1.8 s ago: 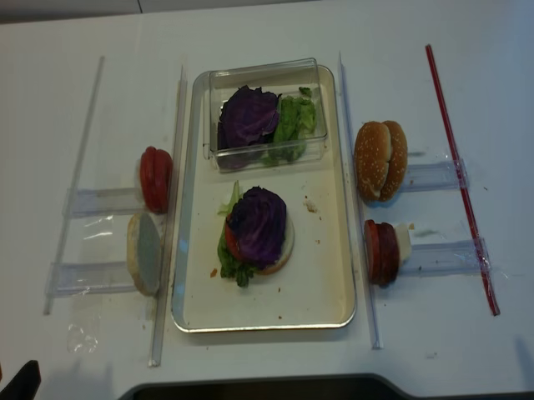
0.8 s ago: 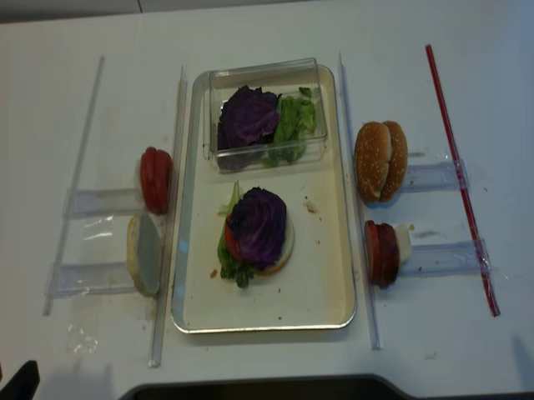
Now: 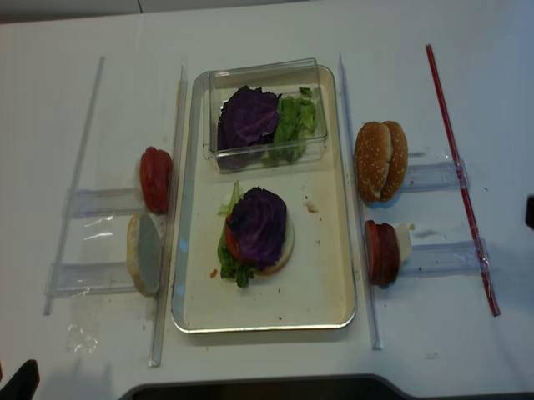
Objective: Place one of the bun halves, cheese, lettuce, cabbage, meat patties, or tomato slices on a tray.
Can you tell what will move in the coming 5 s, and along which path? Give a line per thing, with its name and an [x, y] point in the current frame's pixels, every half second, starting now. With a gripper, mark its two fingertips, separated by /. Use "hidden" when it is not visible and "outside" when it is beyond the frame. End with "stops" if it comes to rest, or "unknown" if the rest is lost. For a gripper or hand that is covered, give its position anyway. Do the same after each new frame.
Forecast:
sesame bun top: [373, 162] [373, 162] [373, 162] [373, 162] [373, 162] [373, 162] [372, 161] [371, 161] [370, 162] [368, 151] [370, 125]
right gripper: [528, 225]/[532, 232] [503, 157]/[532, 164] [424, 110]/[470, 120] [356, 132]/[396, 136] [360, 132]/[400, 134] [352, 140]/[392, 141] [347, 148]/[391, 145] [352, 159]/[389, 152] [361, 162]/[385, 158] [359, 148]/[383, 144] [360, 123]/[385, 119]

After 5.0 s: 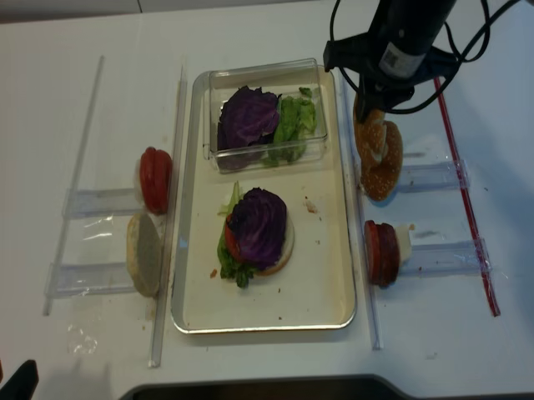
sesame bun top: [370, 125] [336, 133] [302, 140] [242, 193] [236, 189] [244, 192] [249, 201] [251, 207] [256, 210] [262, 212] [262, 209]
right gripper: [360, 123]/[385, 119] [326, 131]/[348, 127] [292, 140]/[311, 135] [233, 189]/[253, 190] [229, 180]/[247, 188] [239, 182]/[255, 194] [244, 190]/[260, 203] [244, 195]/[262, 209] [244, 199]/[264, 214] [255, 205]/[281, 223] [257, 199]/[287, 217]

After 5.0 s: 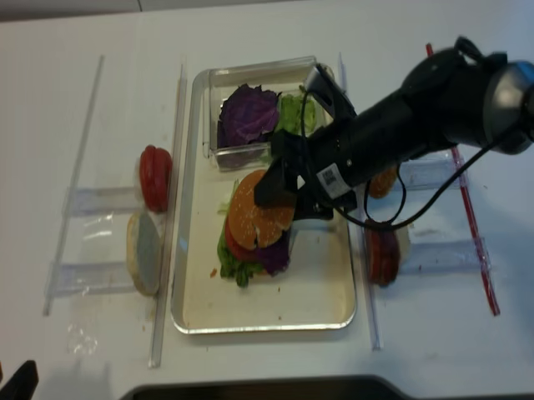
right gripper: [257, 199]/[287, 217] [268, 198]/[299, 209] [294, 184]/[327, 190] [366, 133]/[405, 137] [438, 82]/[483, 83] [513, 13]/[532, 13] outside outside outside outside outside

